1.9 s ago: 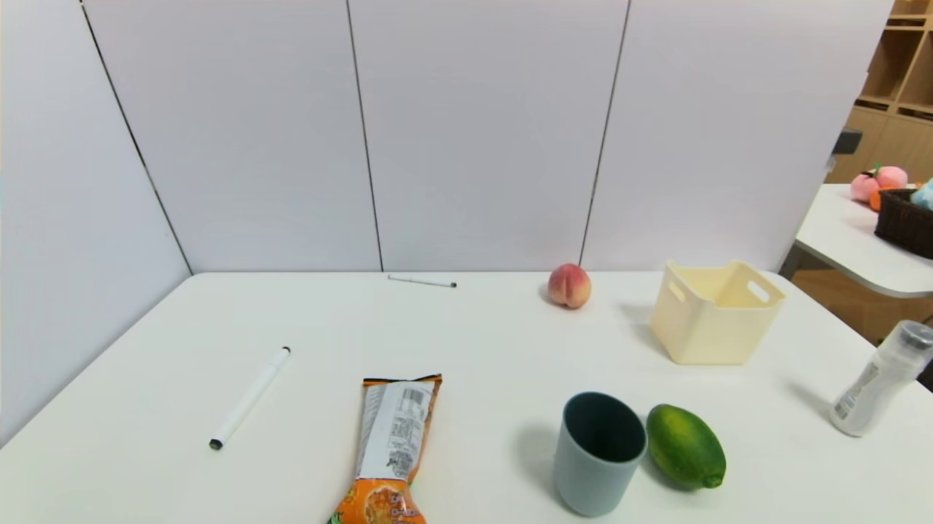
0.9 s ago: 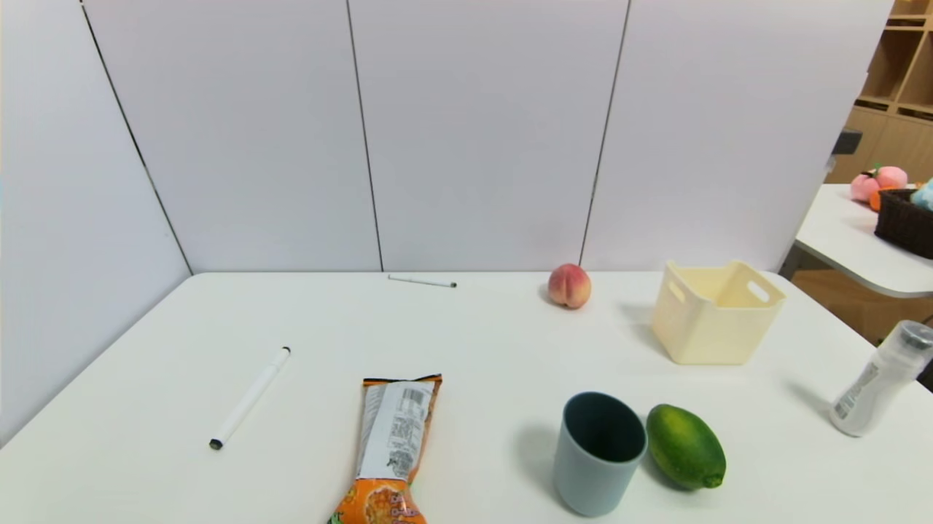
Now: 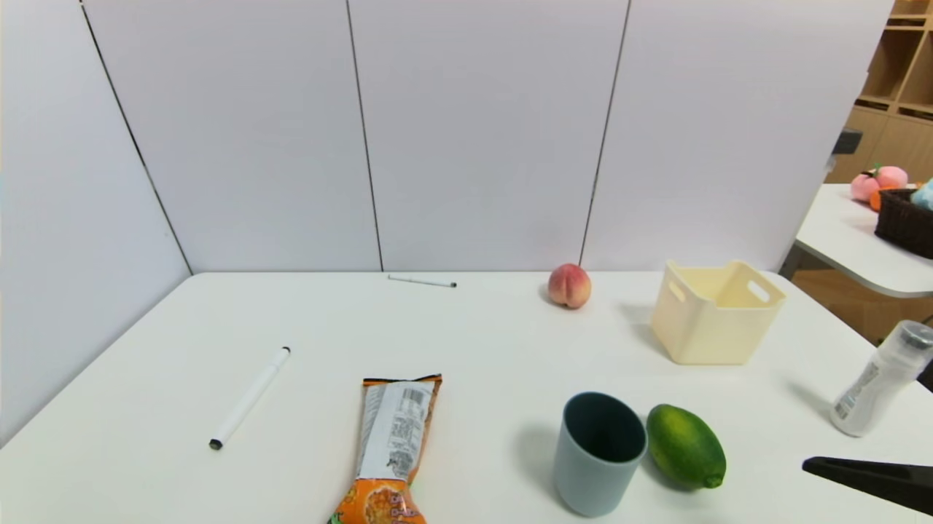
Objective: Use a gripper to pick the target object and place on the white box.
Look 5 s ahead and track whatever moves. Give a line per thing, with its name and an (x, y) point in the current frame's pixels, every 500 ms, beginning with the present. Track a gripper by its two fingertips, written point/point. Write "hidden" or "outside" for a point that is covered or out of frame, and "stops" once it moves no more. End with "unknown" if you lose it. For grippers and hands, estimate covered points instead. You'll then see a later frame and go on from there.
blue-gray cup: (599, 453) (599, 453) (599, 453) (599, 453) (599, 453) (600, 454) (598, 455) (596, 460) (623, 411) (662, 338) (704, 260)
green lime: (685, 445) (685, 445) (685, 445) (685, 445) (682, 445) (678, 443) (672, 440) hidden (665, 435) stops
robot's right gripper: outside/(812, 471) outside/(713, 426) outside/(662, 443) (627, 519)/(621, 426) (601, 523)/(593, 428) outside/(584, 435) (574, 509)/(572, 423) (579, 505)/(577, 447) (588, 470)/(587, 415) (654, 346)/(663, 298) (697, 207)/(738, 183)

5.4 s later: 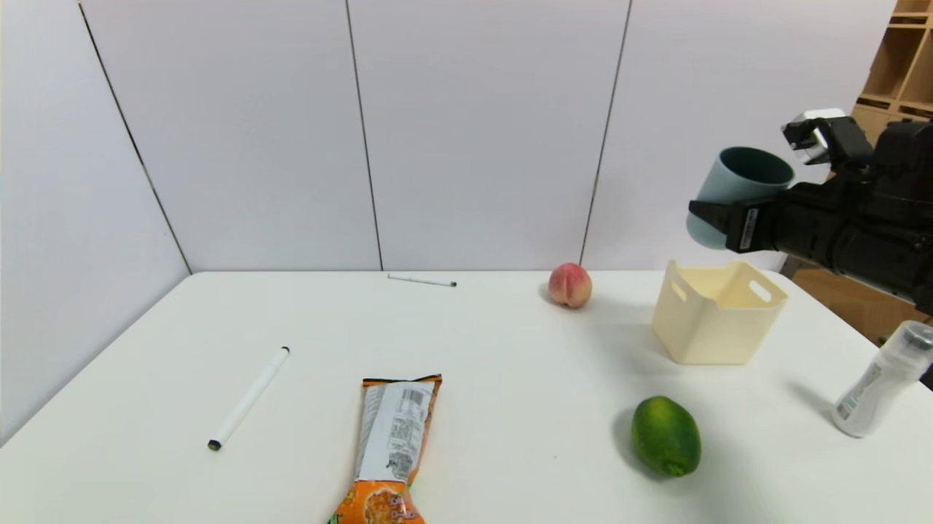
blue-gray cup: (738, 196) (734, 221) (730, 245) (733, 263) (739, 269) (732, 282) (716, 305) (711, 311) stops
robot's right gripper: (703, 205)/(752, 198) (704, 230)/(754, 227) (702, 258)/(750, 256) (705, 267)/(753, 266) (715, 275)/(765, 274) (708, 283)/(764, 281) (701, 282)/(771, 281) (711, 222)/(793, 220) (758, 114)/(854, 109) (889, 83)/outside outside

